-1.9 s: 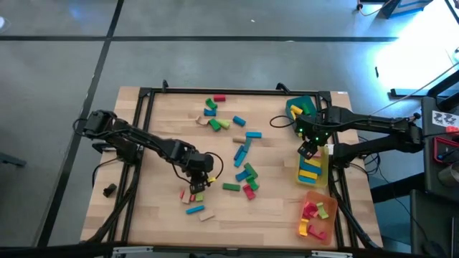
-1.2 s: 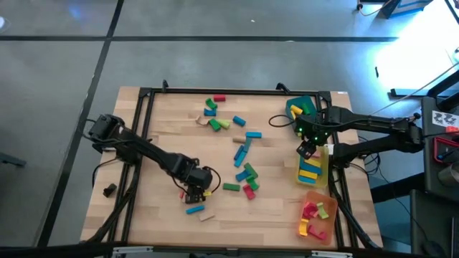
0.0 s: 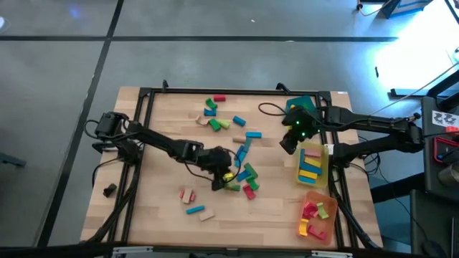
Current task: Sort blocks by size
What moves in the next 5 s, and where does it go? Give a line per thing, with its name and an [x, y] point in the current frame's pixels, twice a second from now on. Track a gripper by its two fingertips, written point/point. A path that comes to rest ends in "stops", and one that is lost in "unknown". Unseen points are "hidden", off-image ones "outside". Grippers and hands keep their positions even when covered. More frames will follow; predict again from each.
light green arch block: hidden hidden [259, 151] [260, 153] [259, 147] [260, 145] [269, 155] [295, 179] hidden hidden hidden
robot's left gripper: [231, 174]/[231, 175] [255, 148]/[255, 149] [256, 141]/[257, 143] [256, 145]/[256, 147] [256, 138]/[257, 140] [256, 136]/[257, 140] [255, 145]/[255, 154] [247, 159]/[247, 168] [245, 165]/[244, 173] [230, 170]/[230, 178] [228, 179]/[228, 187]
robot's right gripper: [280, 144]/[285, 138] [265, 146]/[266, 141] [261, 145]/[260, 140] [264, 149]/[262, 145] [261, 149]/[259, 144] [259, 148]/[257, 145] [267, 159]/[268, 156] [303, 191]/[304, 186] [317, 203]/[319, 196] [315, 201]/[316, 193] [310, 197]/[311, 189]

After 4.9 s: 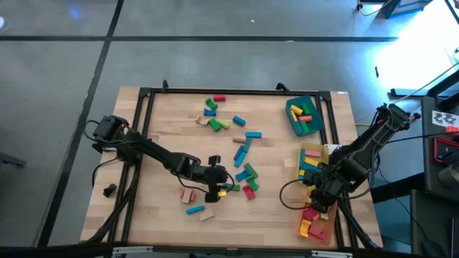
green rectangular block: [231, 187] [231, 187] [231, 186] [238, 176] [253, 173] [268, 173] [268, 172] [268, 171] hidden hidden hidden
robot's left gripper: [228, 178]/[228, 186] [229, 183]/[228, 191] [229, 180]/[229, 188] [233, 181]/[233, 183] [254, 172]/[254, 175] [265, 172]/[265, 175] [266, 172]/[266, 175] [262, 170]/[262, 178] [236, 166]/[235, 174] [209, 164]/[211, 172] [186, 177]/[189, 185]
robot's right gripper: [310, 197]/[312, 190] [305, 192]/[307, 185] [303, 191]/[305, 183] [293, 177]/[296, 170] [284, 182]/[285, 173] [277, 175]/[279, 166] [270, 176]/[270, 170] [270, 175]/[270, 171] [295, 160]/[295, 157] [315, 165]/[316, 161] [307, 164]/[309, 159]

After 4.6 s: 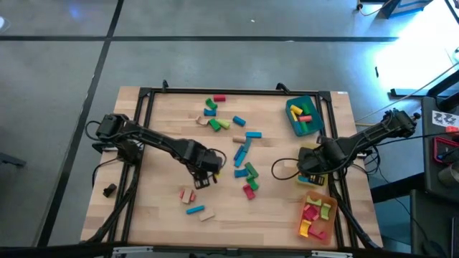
natural wood arch block: [187, 196] [187, 196] [187, 196] [187, 196] [187, 196] [188, 196] hidden hidden hidden [252, 156] [257, 153]
robot's left gripper: [200, 165]/[202, 173] [186, 179]/[189, 187] [187, 189]/[194, 193] [187, 188]/[194, 192] [186, 186]/[193, 190] [186, 188]/[193, 192] [188, 190]/[193, 193] [190, 187]/[195, 190] [212, 175]/[215, 178] [254, 148]/[256, 153] [260, 144]/[261, 150]
robot's right gripper: [314, 165]/[316, 160] [305, 164]/[306, 160] [297, 165]/[299, 161] [297, 165]/[298, 160] [296, 165]/[298, 160] [296, 165]/[298, 160] [296, 165]/[298, 160] [296, 164]/[297, 160] [292, 166]/[294, 161] [272, 170]/[273, 165] [262, 163]/[263, 158]

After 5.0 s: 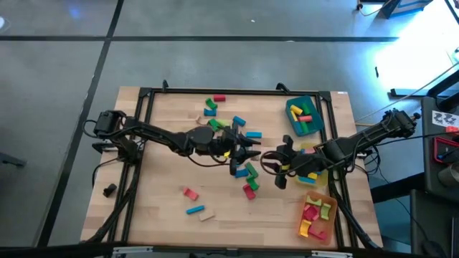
robot's left gripper: [260, 144]/[261, 150] [260, 147]/[260, 154] [260, 154]/[259, 161] [260, 155]/[259, 164] [256, 157]/[255, 168] [246, 163]/[245, 173] [226, 176]/[226, 186] [196, 181]/[197, 191] [194, 187]/[191, 197] [194, 189]/[190, 199] [198, 192]/[195, 197]
robot's right gripper: [262, 163]/[263, 158] [258, 167]/[260, 156] [248, 169]/[250, 155] [247, 172]/[246, 165] [257, 181]/[256, 174] [310, 210]/[311, 203] [321, 218]/[321, 211] [317, 212]/[319, 200] [313, 214]/[315, 201] [311, 213]/[313, 200] [304, 208]/[307, 195]

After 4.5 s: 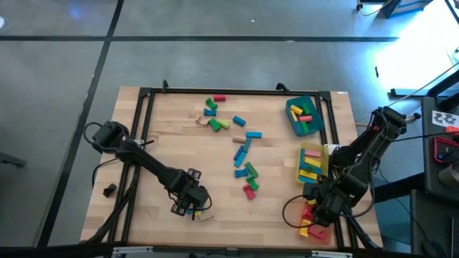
salmon red arch block: hidden hidden hidden [250, 166] [266, 168] [264, 179] [264, 178] [263, 179] [263, 179] [264, 180] [277, 193]
robot's left gripper: [194, 189]/[190, 199] [198, 192]/[195, 197] [203, 181]/[202, 187] [254, 164]/[254, 170] [270, 164]/[269, 172] [269, 176]/[267, 184] [269, 176]/[267, 184] [269, 176]/[267, 184] [268, 177]/[266, 185] [268, 177]/[266, 187] [256, 178]/[254, 188]
robot's right gripper: [311, 213]/[313, 200] [304, 208]/[307, 195] [290, 197]/[293, 184] [283, 188]/[288, 175] [281, 177]/[287, 164] [265, 185]/[269, 169] [253, 186]/[256, 170] [252, 181]/[253, 173] [253, 184]/[254, 176] [254, 185]/[255, 177] [268, 187]/[268, 179]

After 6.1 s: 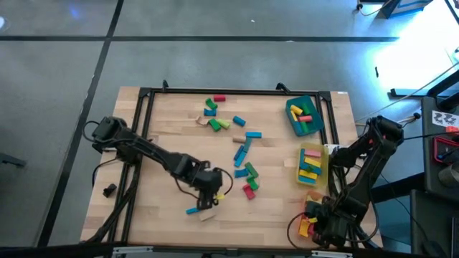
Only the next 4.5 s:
long blue block: [195, 210] [195, 210] [195, 210] [197, 208] [198, 206] [227, 197] [245, 187] [248, 187] [250, 186] [252, 185]
robot's left gripper: [214, 186]/[214, 195] [195, 202]/[195, 211] [191, 202]/[192, 211] [193, 204]/[194, 212] [195, 203]/[195, 205] [229, 196]/[229, 198] [244, 188]/[244, 191] [247, 188]/[246, 191] [247, 187]/[246, 190] [242, 185]/[241, 193]
robot's right gripper: [315, 232]/[317, 225] [315, 227]/[319, 218] [314, 231]/[318, 219] [312, 230]/[317, 219] [307, 230]/[310, 218] [280, 202]/[284, 189] [260, 191]/[263, 178] [249, 194]/[249, 181] [249, 189]/[249, 186] [259, 183]/[259, 179]

